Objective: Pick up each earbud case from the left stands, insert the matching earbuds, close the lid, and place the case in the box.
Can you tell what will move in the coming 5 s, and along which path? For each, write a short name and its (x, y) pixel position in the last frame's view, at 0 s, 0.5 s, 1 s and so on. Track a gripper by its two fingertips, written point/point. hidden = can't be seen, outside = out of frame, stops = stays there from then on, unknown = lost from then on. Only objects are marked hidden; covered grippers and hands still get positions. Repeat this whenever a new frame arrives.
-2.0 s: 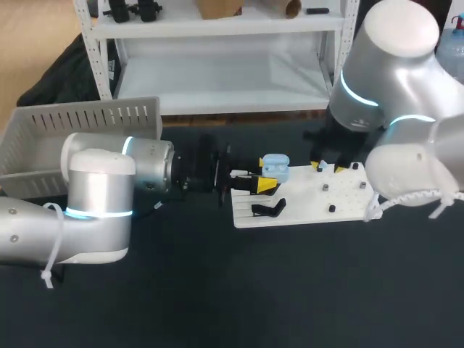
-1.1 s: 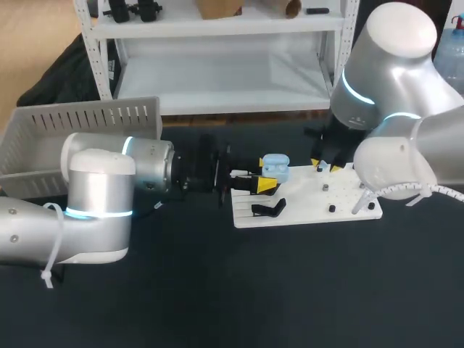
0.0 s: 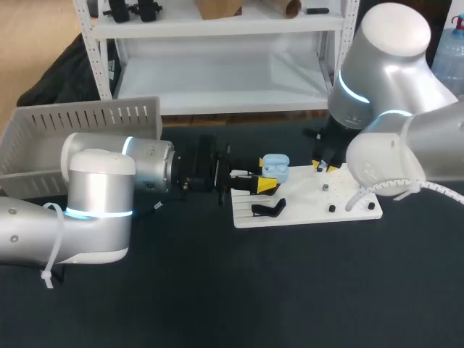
light blue earbud: (323, 166) (322, 165) (325, 158) (337, 143) (341, 131) (339, 128) (326, 133) (299, 139) (281, 147) (273, 158) (271, 161)
robot's right gripper: (320, 167)/(328, 170) (321, 166)/(327, 168) (322, 160)/(329, 163) (338, 144)/(345, 147) (338, 129)/(346, 132) (337, 131)/(346, 133) (323, 135)/(332, 135) (295, 142)/(305, 142) (279, 149)/(288, 150) (269, 163)/(278, 164) (268, 164)/(276, 166)

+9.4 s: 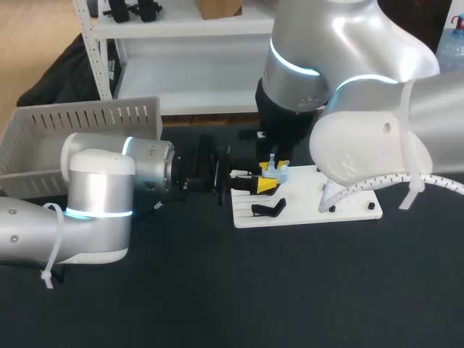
light blue earbud case: (276, 169) (276, 169) (276, 169) (276, 169) (276, 169) (276, 170) (270, 170) (242, 155) (213, 140) (158, 127) (103, 113)
robot's left gripper: (277, 171)/(276, 180) (277, 171)/(276, 180) (277, 171)/(276, 180) (277, 171)/(276, 180) (277, 171)/(276, 180) (277, 171)/(276, 180) (277, 171)/(276, 180) (267, 162)/(267, 171) (212, 139)/(213, 147) (149, 122)/(152, 130) (103, 115)/(107, 121)
robot's right gripper: (268, 166)/(276, 166) (267, 168)/(275, 167) (260, 163)/(279, 161) (274, 141)/(319, 142) (284, 145)/(328, 149) (283, 156)/(328, 159) (284, 152)/(329, 156) (305, 121)/(351, 133) (317, 124)/(362, 139) stops

